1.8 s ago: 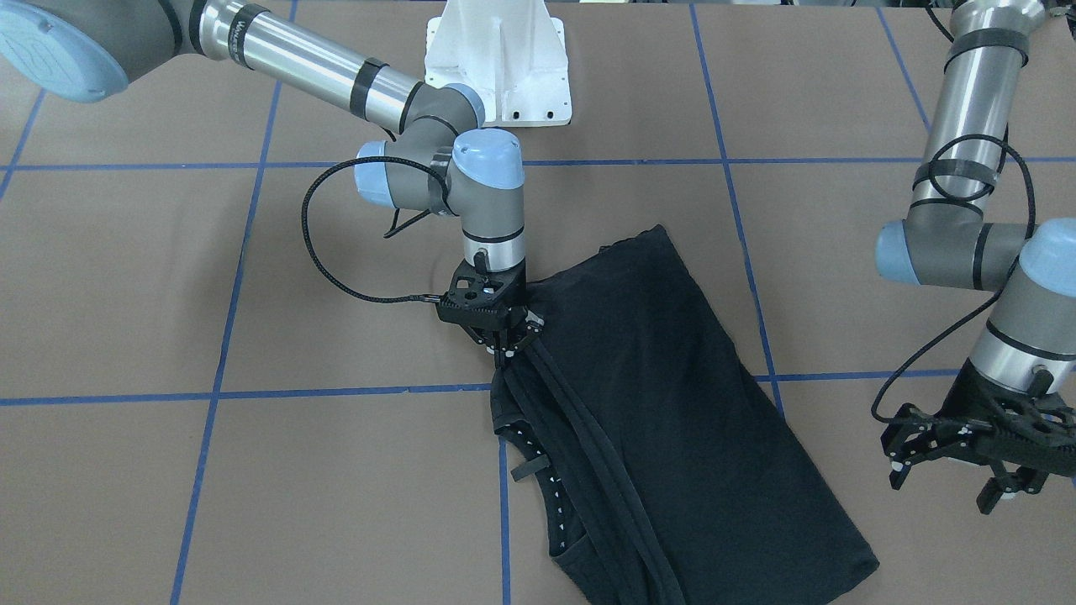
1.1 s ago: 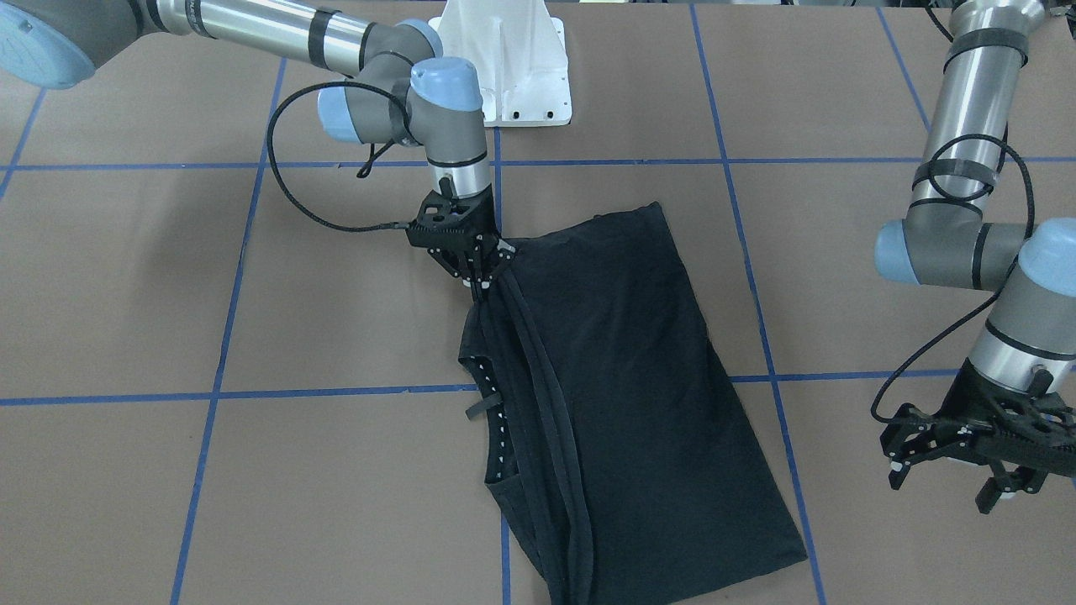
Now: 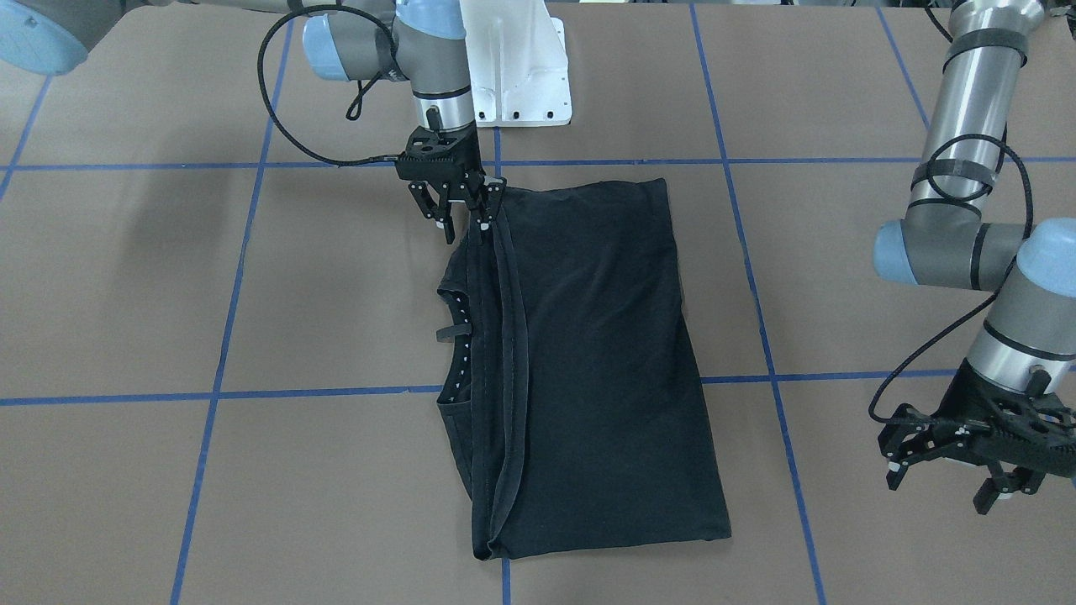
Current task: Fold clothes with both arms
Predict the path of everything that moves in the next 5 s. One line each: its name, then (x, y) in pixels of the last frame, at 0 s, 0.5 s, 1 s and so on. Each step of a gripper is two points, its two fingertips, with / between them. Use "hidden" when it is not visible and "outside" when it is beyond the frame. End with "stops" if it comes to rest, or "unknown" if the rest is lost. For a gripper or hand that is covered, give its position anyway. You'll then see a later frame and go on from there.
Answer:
robot's right gripper: (481, 249)/(449, 248) (520, 297)/(458, 290) (549, 368)/(484, 357) (553, 392)/(490, 384) (543, 392)/(483, 386) (534, 388)/(477, 382) (511, 391)/(454, 385) (479, 392)/(420, 387) (452, 399)/(392, 394) (516, 352)/(452, 346) (535, 289)/(481, 277)

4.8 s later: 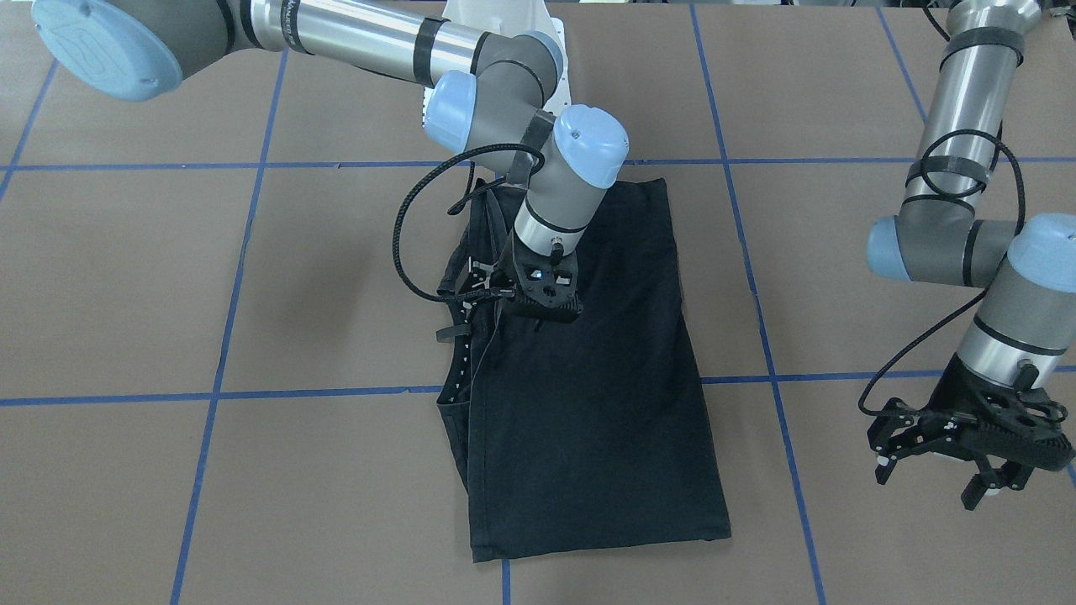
robot's left gripper: (962, 504)/(882, 479) (962, 504)/(882, 479) (962, 504)/(882, 480) (962, 504)/(881, 479) (951, 497)/(873, 476) (851, 405)/(788, 387) (758, 279)/(708, 259) (709, 216)/(664, 200) (687, 203)/(650, 193) (676, 203)/(650, 196) (666, 196)/(643, 190)
robot's right gripper: (536, 310)/(478, 300) (525, 275)/(474, 261) (501, 269)/(451, 254) (458, 266)/(406, 253) (445, 250)/(387, 241) (464, 233)/(400, 234) (455, 230)/(393, 238) (435, 233)/(376, 244) stops

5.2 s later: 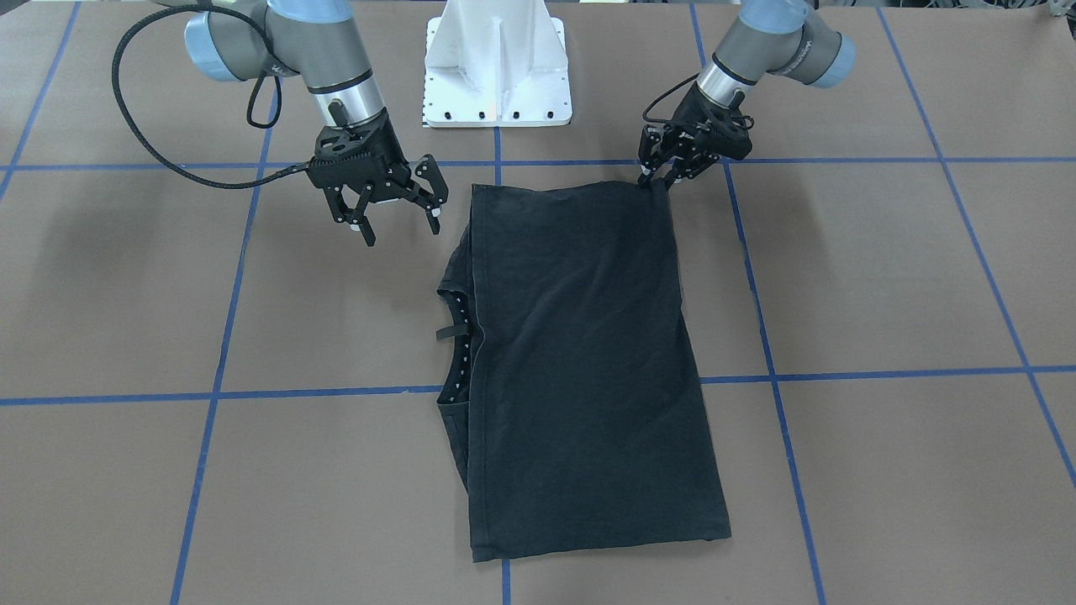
robot's right gripper: (435, 233)/(376, 244) (437, 232)/(378, 243) (451, 231)/(395, 237) (480, 246)/(436, 244) (487, 252)/(452, 248) (488, 244)/(453, 239) (489, 240)/(458, 236) (486, 238)/(465, 236) (487, 235)/(466, 233) (485, 234)/(470, 233) (472, 229)/(471, 229)

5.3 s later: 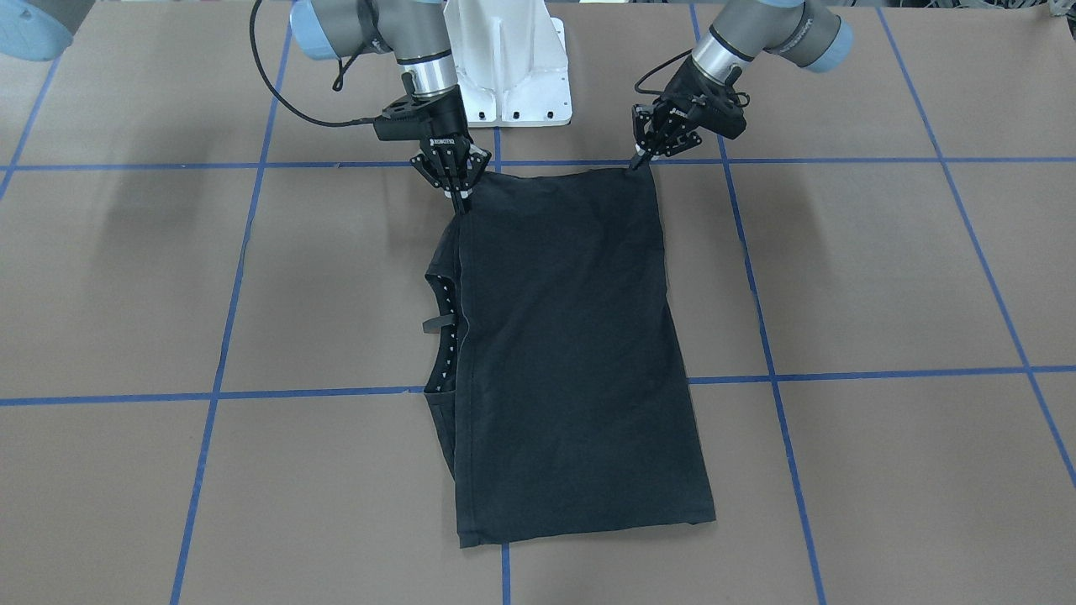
black t-shirt: (570, 361) (547, 307) (526, 260) (526, 291) (527, 320) (528, 337) (530, 351) stops
robot's left gripper: (630, 160)/(629, 159) (613, 88)/(612, 87) (605, 80)/(603, 79) (612, 170)/(611, 169) (633, 247)/(631, 247) (644, 334)/(642, 334) (649, 393)/(647, 393) (659, 410)/(646, 409) (703, 415)/(644, 405) (773, 416)/(705, 394) (778, 416)/(710, 394)
robot's right gripper: (461, 201)/(459, 201) (434, 134)/(432, 134) (424, 137)/(423, 137) (439, 194)/(437, 194) (438, 260)/(437, 260) (441, 327)/(439, 327) (440, 365)/(437, 365) (434, 383)/(431, 382) (465, 400)/(416, 388) (532, 352)/(466, 342) (541, 331)/(494, 323)

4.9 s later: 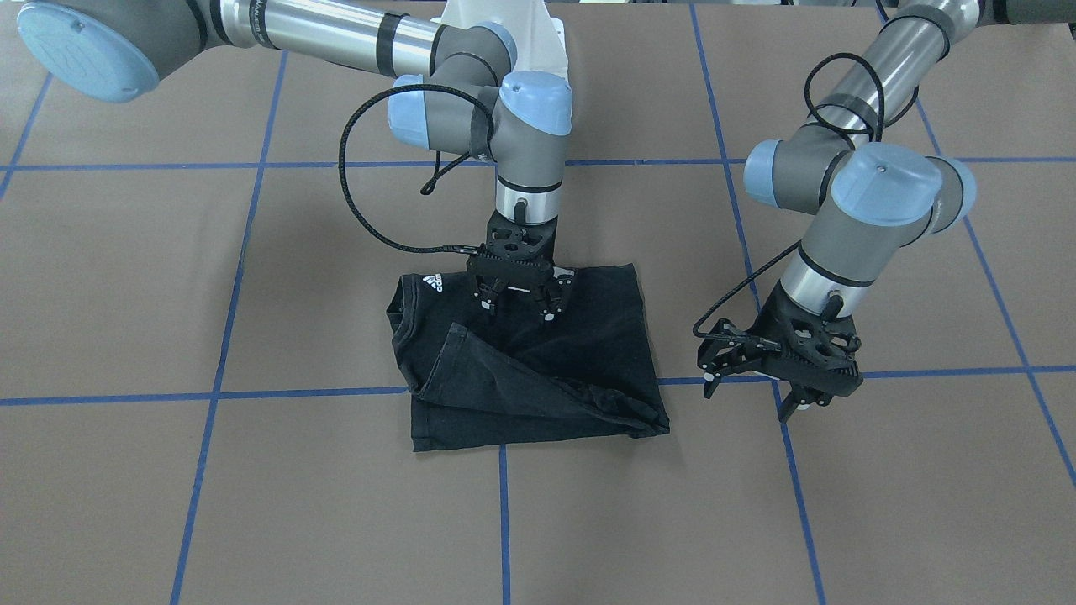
robot's left gripper: (778, 416)/(710, 394) (778, 415)/(709, 393) (779, 411)/(710, 389) (780, 405)/(711, 382) (820, 376)/(749, 353) (985, 337)/(903, 314) outside outside outside outside outside
robot's right gripper: (545, 329)/(491, 319) (505, 353)/(500, 352) (456, 438)/(456, 438) (445, 471)/(441, 470) (419, 439)/(370, 434) (266, 368)/(187, 368) (68, 308)/outside outside outside outside outside

